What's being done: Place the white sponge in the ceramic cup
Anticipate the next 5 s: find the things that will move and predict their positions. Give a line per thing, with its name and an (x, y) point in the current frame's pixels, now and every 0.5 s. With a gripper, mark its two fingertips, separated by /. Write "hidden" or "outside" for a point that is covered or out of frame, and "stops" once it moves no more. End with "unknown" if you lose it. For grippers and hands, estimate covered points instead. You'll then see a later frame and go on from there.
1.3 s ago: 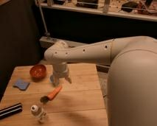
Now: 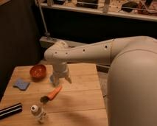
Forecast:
robot's right gripper: (55, 82)/(70, 81) (55, 82)/(70, 81) (55, 82)/(70, 80) (46, 73)/(60, 66) (28, 72)/(39, 61) (19, 75)/(27, 63) (16, 81)/(23, 70) (14, 88)/(22, 77) (13, 88)/(21, 76) (14, 90)/(22, 79) (16, 89)/(22, 81)

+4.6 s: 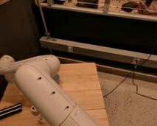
blue-grey sponge: hidden hidden hidden hidden (45, 71) (50, 73) (55, 76) (57, 77) stops
robot's right gripper: (14, 90)/(22, 79) (18, 88)/(21, 82) (20, 82)/(20, 81) (26, 74)/(26, 74) (40, 68)/(41, 67) (48, 68)/(48, 67) (54, 72)/(55, 71) (51, 75)/(57, 71) (49, 77)/(61, 68) (50, 78)/(63, 70) (50, 76)/(63, 68)

